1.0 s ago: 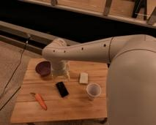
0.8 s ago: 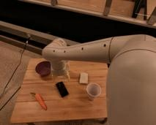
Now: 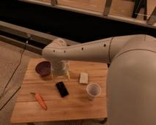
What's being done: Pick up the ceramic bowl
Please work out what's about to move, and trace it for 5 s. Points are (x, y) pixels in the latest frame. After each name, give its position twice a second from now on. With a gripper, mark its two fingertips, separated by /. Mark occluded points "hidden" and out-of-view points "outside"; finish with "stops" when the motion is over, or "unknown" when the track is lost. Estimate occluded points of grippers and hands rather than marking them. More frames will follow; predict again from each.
robot's right gripper: (54, 82)/(70, 81) (54, 82)/(70, 81) (54, 82)/(70, 81) (54, 82)/(70, 81) (55, 82)/(70, 81) (52, 81)/(65, 75) (47, 77)/(58, 69) (44, 77)/(53, 68) (42, 78)/(49, 68) (39, 80)/(46, 71) (40, 81)/(46, 71)

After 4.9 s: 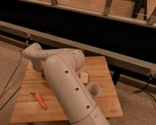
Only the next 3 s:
purple ceramic bowl: (45, 70) hidden hidden hidden (48, 67) (47, 65) (46, 66)
robot's right gripper: (39, 81)/(46, 71) (41, 81)/(47, 72) (41, 78)/(45, 72) (41, 73)/(42, 72) (40, 71)/(41, 70) stops

